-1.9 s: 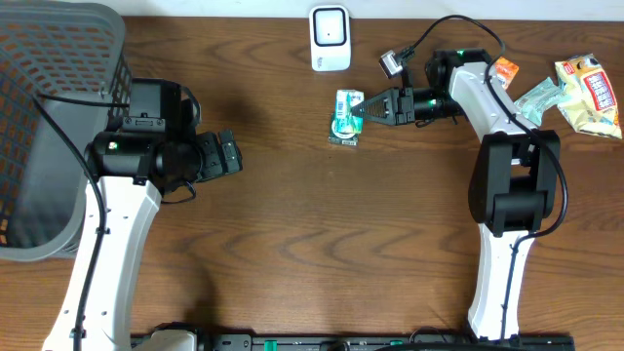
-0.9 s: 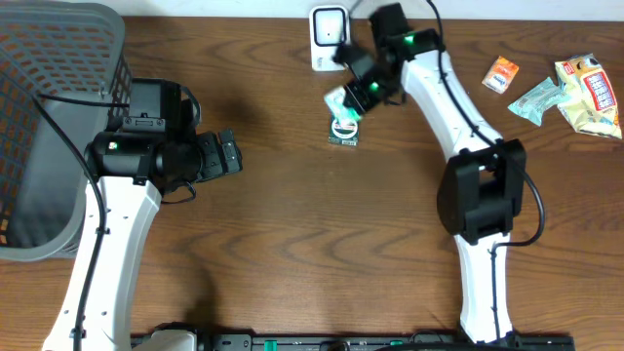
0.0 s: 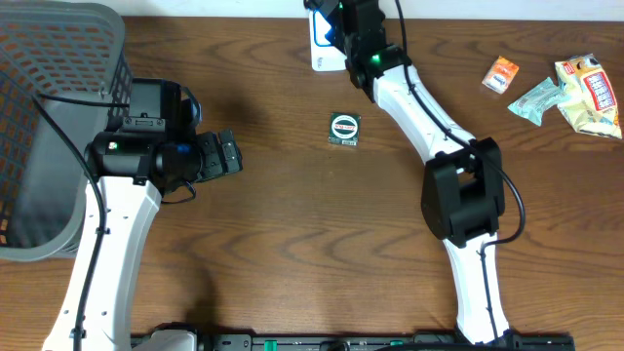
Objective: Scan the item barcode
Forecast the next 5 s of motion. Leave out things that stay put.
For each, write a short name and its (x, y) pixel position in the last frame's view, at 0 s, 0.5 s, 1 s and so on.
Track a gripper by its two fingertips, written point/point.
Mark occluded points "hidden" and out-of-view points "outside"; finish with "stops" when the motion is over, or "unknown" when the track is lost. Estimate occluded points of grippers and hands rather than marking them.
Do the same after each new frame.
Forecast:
robot's right gripper: (345, 7)/(345, 7) (355, 27)/(355, 27) (474, 59)/(479, 55) (447, 91)/(486, 84) (357, 101)/(385, 96) (309, 121)/(350, 115) (310, 125)/(353, 126) (325, 121)/(360, 124) (326, 119)/(363, 124) (327, 124)/(361, 129) (333, 125)/(358, 129)

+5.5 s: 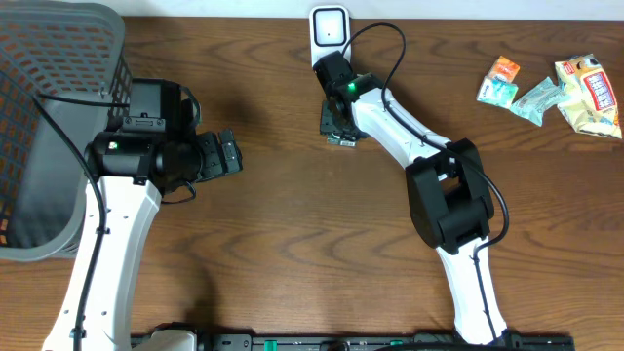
dark green box with white ring logo: (342, 130) hidden hidden hidden hidden hidden hidden hidden (466, 80) (453, 75) hidden
robot's right gripper: (330, 126)/(352, 129) (328, 129)/(350, 131) (312, 63)/(336, 62) (310, 7)/(336, 4) (326, 7)/(351, 4) outside outside (404, 27)/(428, 26) (477, 80)/(522, 88) (419, 89)/(453, 101) (422, 60)/(422, 60)

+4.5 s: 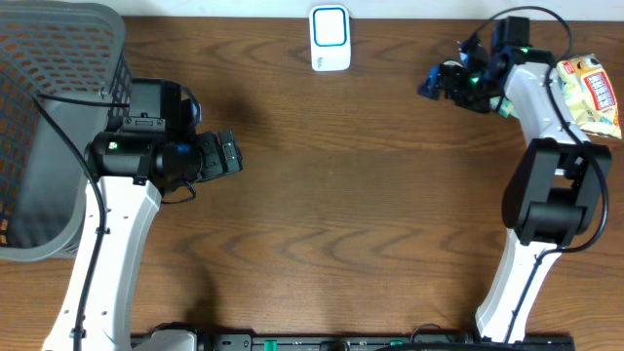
small teal and white tissue pack: (500, 101) (501, 98) (502, 97) (507, 100) (512, 108) (514, 121) hidden hidden (515, 126) stops
dark green box with white ring logo: (453, 75) hidden (460, 76) hidden hidden (499, 95) hidden hidden (499, 95) stops
small orange pack: hidden hidden (506, 73) (509, 73) (512, 72) hidden hidden (520, 74) stops
pale teal wipes packet: (538, 100) (539, 102) (540, 102) (543, 104) (545, 105) hidden hidden (549, 112) stops
robot's right gripper: (419, 89)/(453, 101) (422, 60)/(422, 60) (420, 45)/(430, 47) (438, 55)/(442, 56) (479, 73)/(481, 74) (463, 50)/(509, 66) (429, 111)/(465, 123) (392, 154)/(439, 157) (421, 200)/(474, 197) (426, 253)/(479, 253) (423, 249)/(476, 249)

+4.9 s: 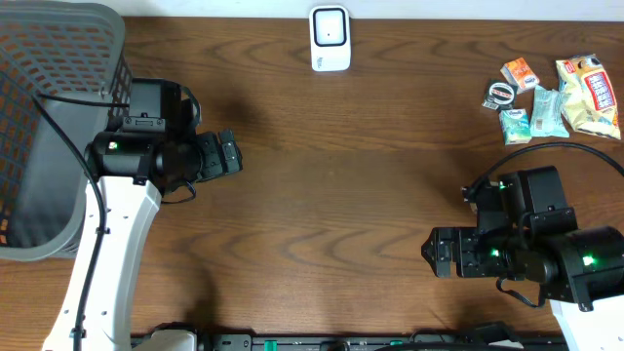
robot's right gripper: (424, 251)/(476, 251) (425, 245)/(478, 244) (430, 219)/(481, 213) (435, 226)/(487, 217) (432, 217)/(484, 206) (437, 202)/(491, 191) (436, 204)/(489, 194) (443, 202)/(498, 195) stops

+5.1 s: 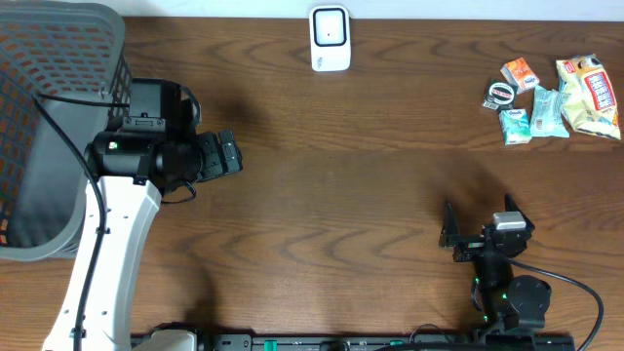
robot's left gripper: (192, 170)/(239, 155) (192, 170)/(239, 155) (192, 170)/(239, 155) (191, 170)/(238, 154) (189, 200)/(235, 187) (193, 209)/(238, 207) (191, 207)/(237, 211) (181, 192)/(229, 197) (176, 198)/(226, 202) stops

